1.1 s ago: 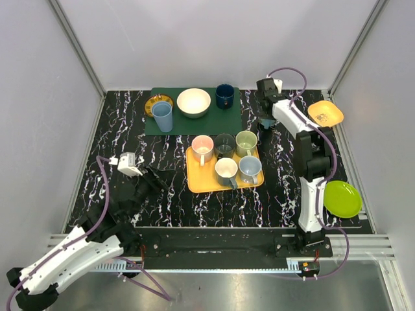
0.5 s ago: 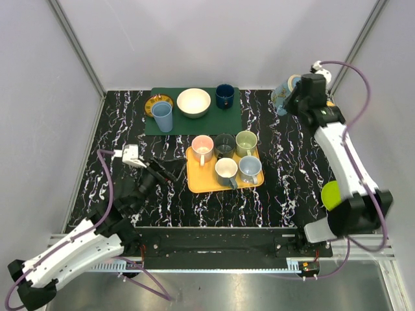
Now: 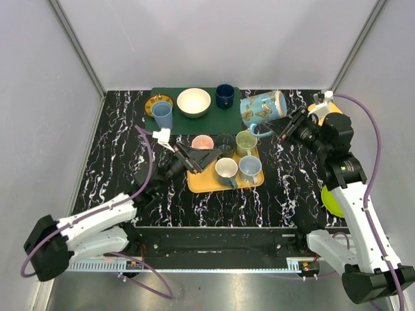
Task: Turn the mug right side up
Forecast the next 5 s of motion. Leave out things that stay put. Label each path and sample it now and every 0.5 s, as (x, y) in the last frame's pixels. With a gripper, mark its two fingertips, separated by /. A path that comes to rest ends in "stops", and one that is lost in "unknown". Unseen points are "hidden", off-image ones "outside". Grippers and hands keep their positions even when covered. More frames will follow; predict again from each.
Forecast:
blue butterfly mug: (263, 110) (245, 120) (235, 124) (238, 122) (231, 128) (209, 145) (186, 162) (180, 172) (190, 173) (200, 174) (204, 175)
left gripper: (221, 151)/(205, 168) (236, 149)/(224, 154) (244, 147)/(236, 144) (242, 146)/(236, 143) (233, 151)/(228, 148) (211, 166)/(205, 162) (188, 180)/(183, 176) (181, 189)/(176, 185) (190, 191)/(186, 186) (198, 192)/(195, 188) (201, 192)/(198, 188)
right gripper: (265, 124)/(270, 130) (248, 134)/(254, 139) (239, 140)/(244, 145) (240, 140)/(245, 144) (244, 142)/(250, 148) (251, 146)/(260, 157) (258, 150)/(271, 166) (262, 153)/(276, 171) (262, 155)/(275, 173) stops

